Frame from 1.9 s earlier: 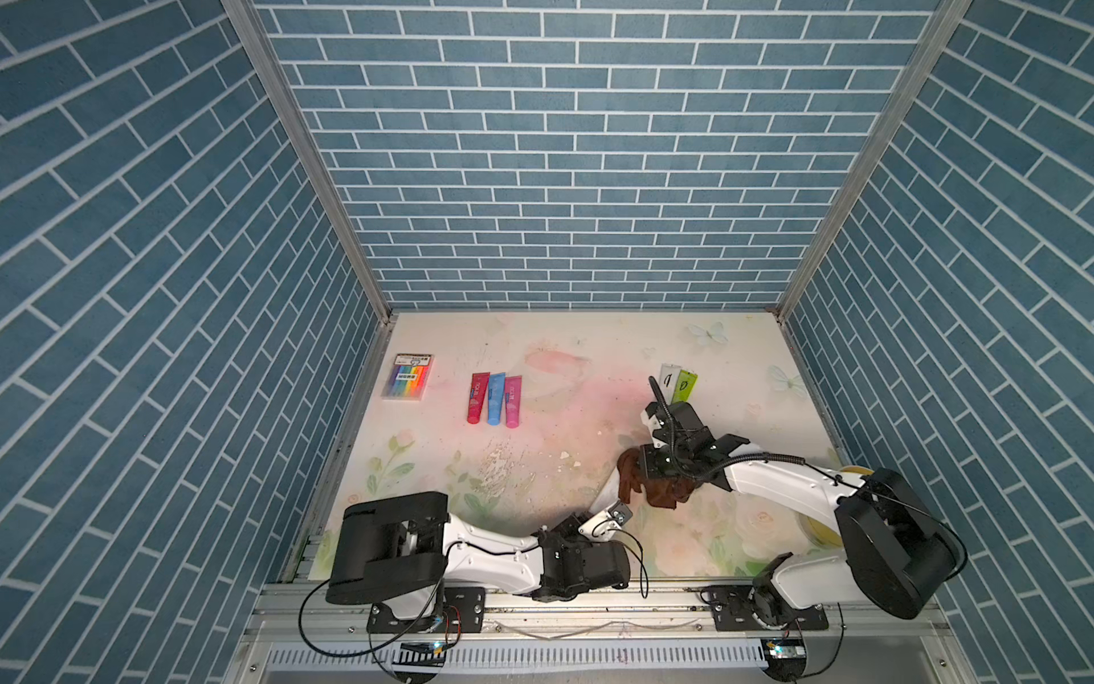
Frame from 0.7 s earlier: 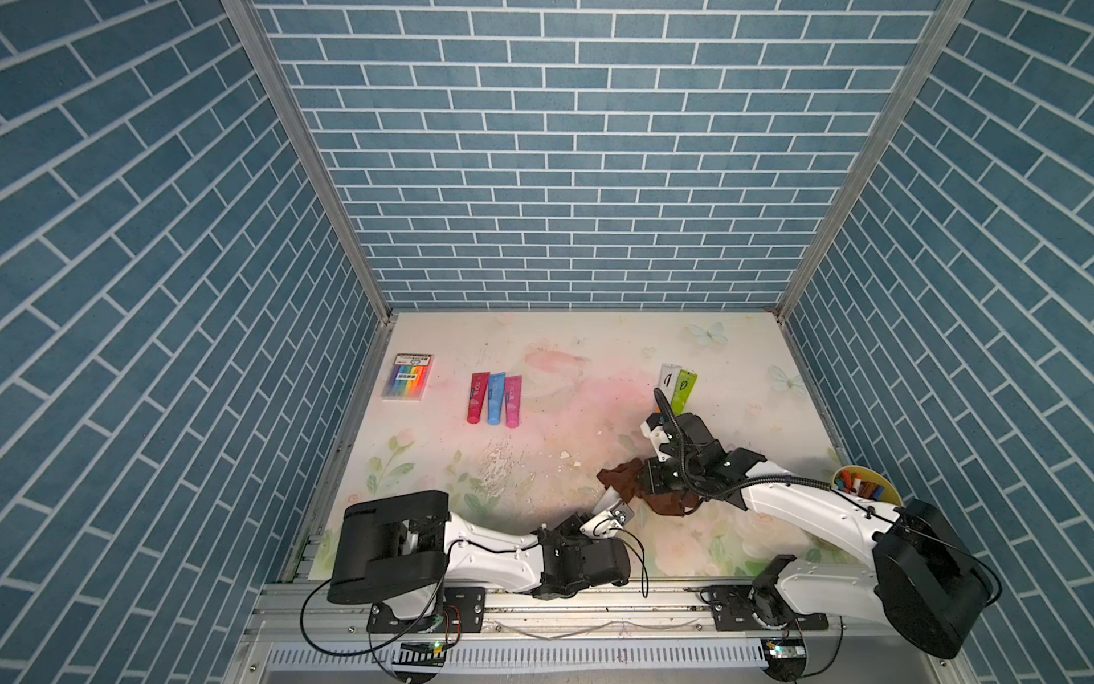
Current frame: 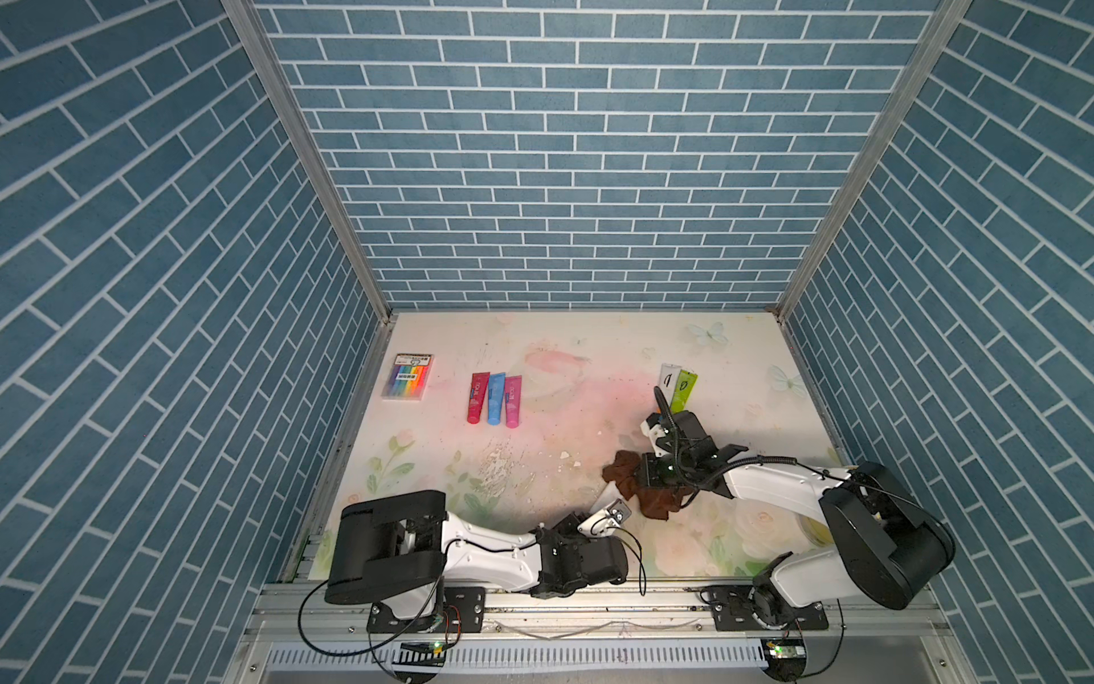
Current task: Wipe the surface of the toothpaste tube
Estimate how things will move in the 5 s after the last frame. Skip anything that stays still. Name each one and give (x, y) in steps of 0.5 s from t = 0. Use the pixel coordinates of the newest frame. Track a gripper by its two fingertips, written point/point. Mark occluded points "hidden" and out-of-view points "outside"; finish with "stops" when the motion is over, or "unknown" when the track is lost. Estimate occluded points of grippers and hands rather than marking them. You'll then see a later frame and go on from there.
brown cloth: (648, 484) (672, 490) (691, 494) stops
white tube with red cap: (603, 508) (614, 494) (622, 483) (621, 486) (621, 486) (621, 486) (621, 486) (621, 485) (592, 470) (573, 452) (576, 450)
robot's left gripper: (586, 516)/(595, 526) (580, 504)/(590, 513) (600, 511)/(618, 523) (604, 481)/(629, 490) (607, 495)/(625, 502) (607, 492)/(618, 496) (608, 491)/(620, 494) (609, 491)/(617, 493) (597, 481)/(599, 482) (559, 450)/(561, 450) (569, 463)/(571, 464)
robot's right gripper: (633, 474)/(634, 474) (675, 473)/(676, 474) (689, 479)/(690, 479) stops

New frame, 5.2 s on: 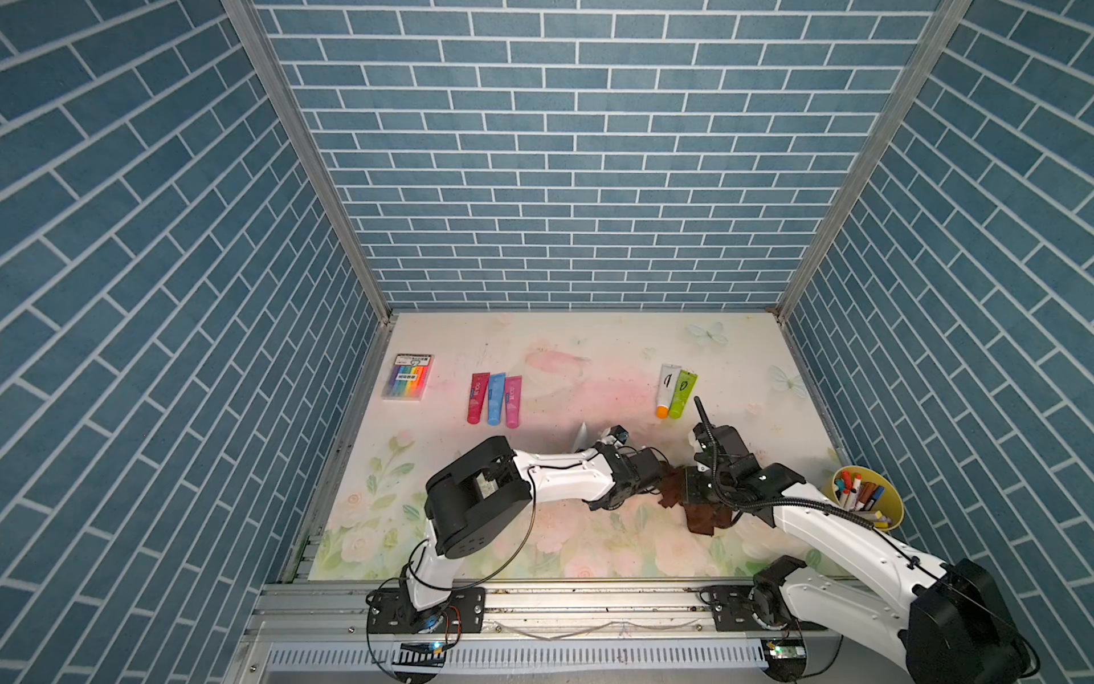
brown cloth: (691, 494) (691, 494) (691, 494) (691, 494) (691, 494) (675, 467) (663, 474) (641, 485) (644, 472) (627, 477) (632, 481)
white tube with red cap: (578, 453) (591, 458) hidden (592, 459) (595, 460) (609, 477) (603, 481) hidden (603, 481) hidden hidden
robot's left gripper: (573, 465)/(575, 466) (592, 475)/(603, 485) (570, 456)/(598, 469) (565, 484)/(590, 495) (572, 489)/(582, 495) (582, 501)/(591, 509) stops
robot's right gripper: (683, 483)/(684, 483) (683, 483)/(684, 483) (683, 483)/(684, 483) (683, 483)/(684, 483) (684, 477)/(686, 477) (655, 443)/(656, 443) (628, 462)/(629, 462) (596, 484)/(597, 484) (636, 462)/(637, 462) (614, 475)/(615, 475) (616, 475)/(617, 475)

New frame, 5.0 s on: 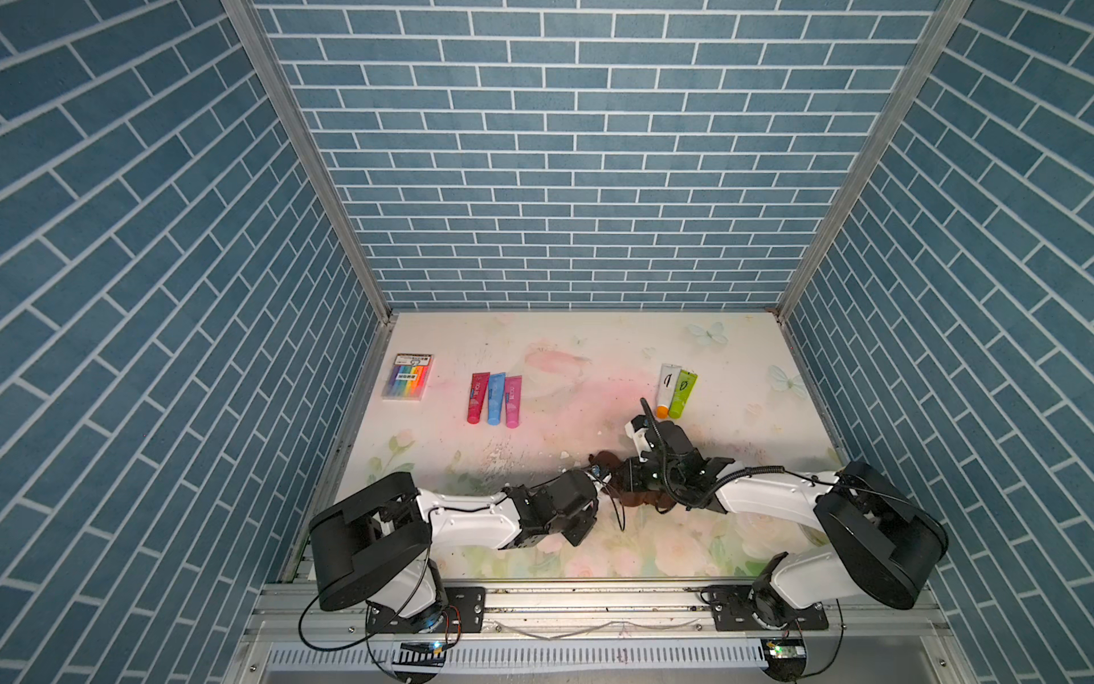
brown cloth: (632, 481) (638, 477) (638, 484) (650, 488) (642, 503) (641, 506) (641, 506) (644, 504) (662, 497) (675, 496) (675, 496)
white tube with red cap: hidden (603, 481) hidden (588, 460) (551, 407) hidden hidden hidden hidden (530, 400) (530, 400)
robot's left gripper: (585, 506)/(593, 514) (585, 506)/(593, 515) (584, 505)/(593, 514) (567, 485)/(578, 491) (542, 429)/(553, 429) (529, 428)/(540, 427) (525, 425)/(537, 423) (520, 415)/(551, 409) (582, 378)/(622, 378) (651, 373)/(687, 381) (647, 397)/(669, 403)
robot's right gripper: (616, 475)/(617, 475) (630, 474)/(631, 474) (609, 480)/(610, 480) (656, 493)/(657, 493) (649, 511)/(650, 511) (653, 509)/(654, 508) (653, 508)/(654, 508) (654, 508)/(655, 507) (678, 492)/(679, 492) stops

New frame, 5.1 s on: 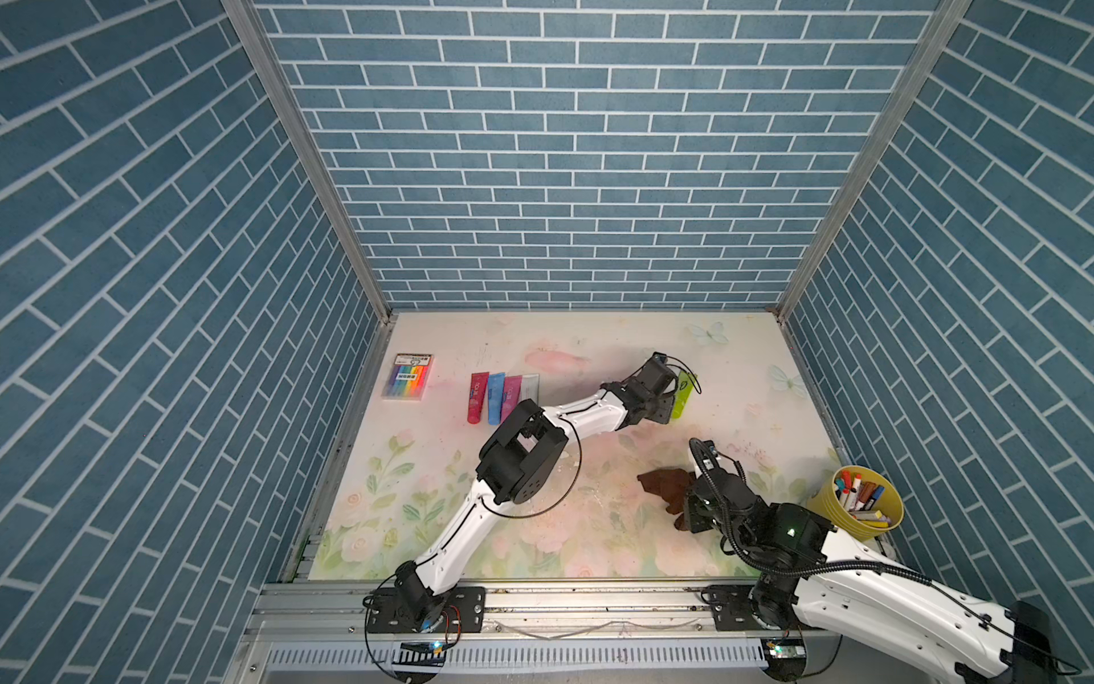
brown cloth: (675, 496) (675, 496) (683, 493) (688, 485) (678, 475) (669, 472) (666, 469) (669, 467) (668, 467) (655, 474) (657, 471)
white tube with orange cap: (665, 390) (664, 391) (663, 392) hidden (614, 460) hidden hidden hidden (614, 460) hidden hidden
robot's left gripper: (647, 397)/(669, 404) (647, 400)/(669, 406) (627, 418)/(637, 421) (590, 466)/(600, 473) (588, 480)/(597, 488) stops
robot's right gripper: (685, 491)/(687, 490) (685, 491)/(687, 491) (688, 489)/(690, 488) (691, 473)/(693, 473) (655, 448)/(656, 448) (627, 448)/(629, 448) (614, 450)/(615, 450) (606, 458)/(607, 458) (643, 443)/(644, 443) (607, 469)/(608, 469) (633, 442)/(634, 442)

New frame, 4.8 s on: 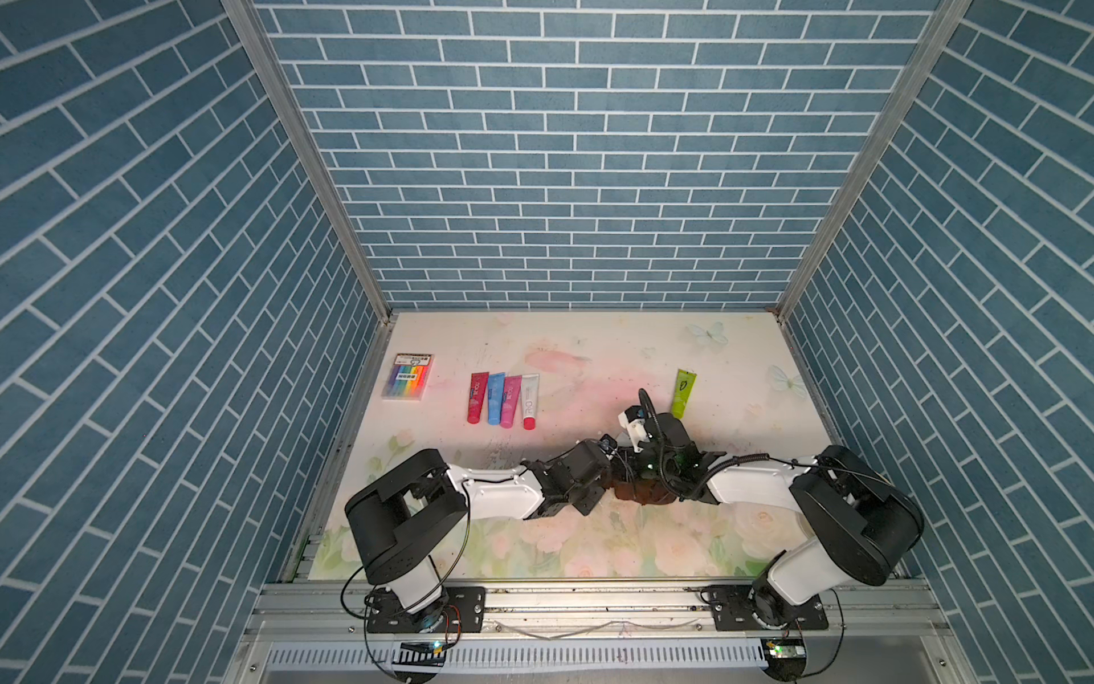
brown cloth: (648, 477) (667, 465) (650, 470) (651, 467) (686, 498) (692, 510) stops
white tube with orange cap: hidden (614, 460) hidden (607, 462) (593, 462) (600, 469) (600, 469) (601, 469) (607, 465) (598, 452) (577, 455)
robot's left gripper: (589, 479)/(598, 487) (590, 479)/(599, 487) (589, 480)/(598, 488) (581, 483)/(590, 491) (573, 485)/(583, 491) (599, 490)/(621, 498) (575, 463)/(593, 462) (585, 474)/(599, 472) (601, 467)/(604, 467) (599, 454)/(600, 454) (573, 453)/(574, 454)
robot's right gripper: (609, 461)/(610, 461) (633, 440)/(634, 441) (606, 452)/(607, 452) (628, 449)/(629, 449) (658, 480)/(659, 480) (665, 496)/(667, 495) stops

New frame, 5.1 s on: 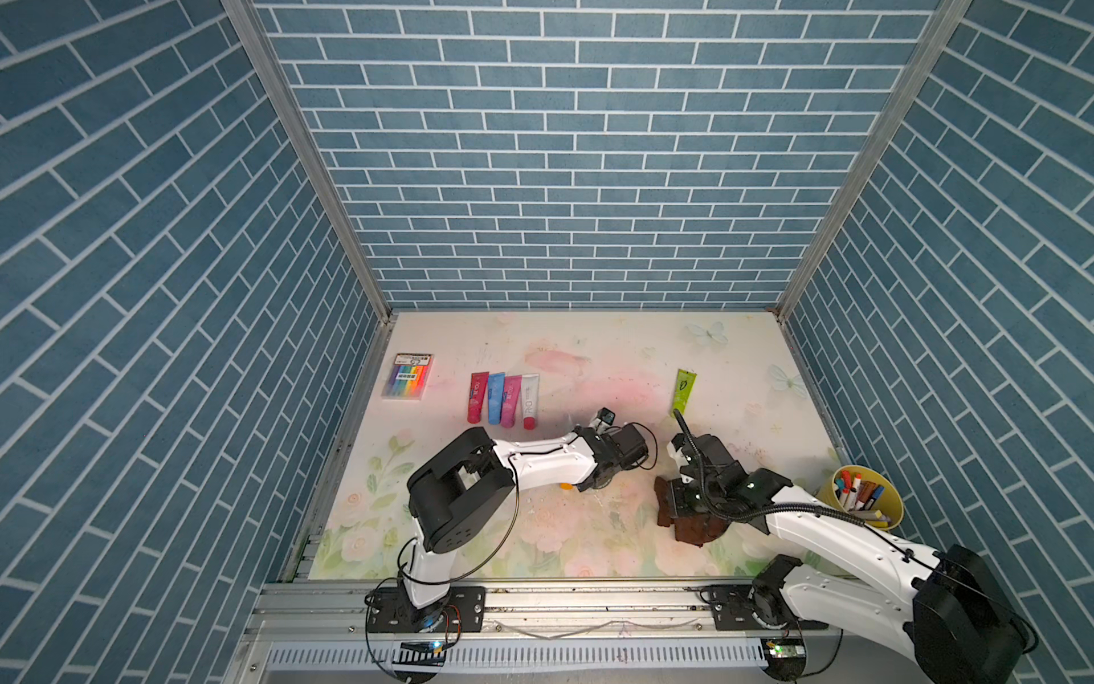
brown cloth: (692, 510) (692, 510) (692, 510) (692, 510) (692, 510) (692, 510) (692, 510) (682, 489) (660, 491) (637, 492) (648, 486)
white tube with orange cap: (573, 457) (574, 452) (579, 453) (579, 453) (579, 453) (579, 453) (598, 450) (609, 479) hidden hidden (607, 479)
robot's left gripper: (571, 456)/(571, 456) (579, 454)/(593, 463) (560, 444)/(599, 453) (571, 470)/(606, 474) (572, 488)/(595, 492) (571, 479)/(590, 485) (581, 476)/(591, 481) (585, 499)/(594, 507) stops
robot's right gripper: (665, 498)/(666, 498) (665, 498)/(666, 498) (665, 498)/(666, 498) (665, 498)/(666, 498) (665, 498)/(666, 498) (665, 498)/(666, 498) (665, 498)/(666, 498) (639, 465)/(640, 465) (623, 463)/(624, 462) (598, 481)/(599, 481) (622, 471)/(623, 471)

